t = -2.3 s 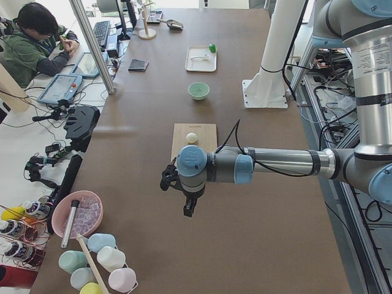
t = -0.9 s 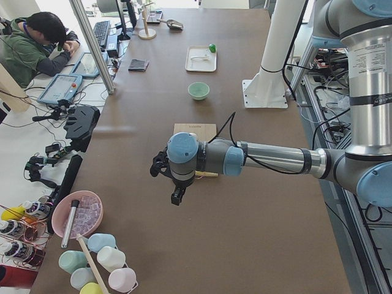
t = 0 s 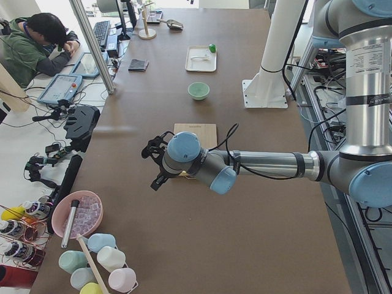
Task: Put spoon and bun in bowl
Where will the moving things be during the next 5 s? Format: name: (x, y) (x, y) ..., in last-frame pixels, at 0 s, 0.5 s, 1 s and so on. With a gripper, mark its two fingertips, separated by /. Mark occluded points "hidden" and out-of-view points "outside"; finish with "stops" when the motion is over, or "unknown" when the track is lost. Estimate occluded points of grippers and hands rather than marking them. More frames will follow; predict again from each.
white spoon: (201, 58) (201, 58) (201, 58) (201, 58) (201, 58) (201, 58) (200, 58) (200, 59) (199, 73) (198, 87) (199, 86)
robot's left gripper: (157, 185)/(172, 169) (158, 176)/(172, 161) (160, 170)/(174, 155) (160, 171)/(173, 156) (158, 171)/(172, 155) (157, 170)/(170, 155) (156, 170)/(170, 154) (157, 170)/(170, 155) (157, 172)/(170, 156) stops
robot's right gripper: (190, 4)/(186, 1) (185, 13)/(183, 10) (186, 34)/(185, 28) (192, 51)/(192, 44) (194, 58)/(193, 53) (194, 59)/(194, 55) (195, 59)/(195, 57) (194, 60)/(194, 59) (194, 71)/(194, 70) (191, 87)/(193, 85) (192, 86)/(193, 85)

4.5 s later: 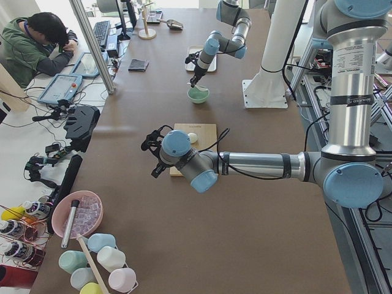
white spoon: (198, 87) (199, 86) (199, 85) (198, 88) (196, 93) (195, 95) (195, 95) (195, 95) (195, 95) (195, 95) hidden
white bun: (192, 138) (192, 138) (192, 138) (192, 138) (192, 138) (192, 138) (192, 138) (192, 138) (192, 138) (192, 137) (191, 128)
robot's left gripper: (158, 172)/(171, 157) (158, 173)/(171, 157) (159, 172)/(172, 157) (160, 173)/(172, 157) (160, 173)/(173, 158) (160, 169)/(173, 154) (170, 146)/(180, 132) (178, 138)/(188, 127) (185, 141)/(194, 131) (186, 142)/(193, 134) (187, 128)/(189, 126)
robot's right gripper: (192, 86)/(193, 85) (192, 87)/(193, 86) (191, 84)/(193, 82) (191, 87)/(192, 86) (189, 90)/(191, 88) (185, 87)/(192, 80) (182, 64)/(185, 57) (181, 45)/(181, 39) (183, 36)/(181, 30) stops

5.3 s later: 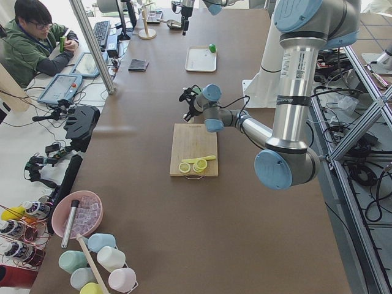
white bun: (189, 118) (193, 112) (197, 105) (202, 99) hidden hidden (202, 99) stops
robot's left gripper: (186, 114)/(187, 113) (190, 93)/(191, 92) (195, 90)/(198, 86) (196, 92)/(202, 80) (183, 100)/(190, 88) (170, 126)/(179, 113) (160, 161)/(173, 148) (171, 208)/(182, 190) (182, 230)/(189, 208) (190, 217)/(195, 195) (191, 213)/(196, 191)
robot's right gripper: (182, 35)/(181, 29) (182, 35)/(181, 29) (182, 35)/(181, 29) (182, 35)/(181, 29) (182, 29)/(180, 22) (187, 13)/(184, 7) (198, 6)/(195, 1) (201, 7)/(198, 2) stops

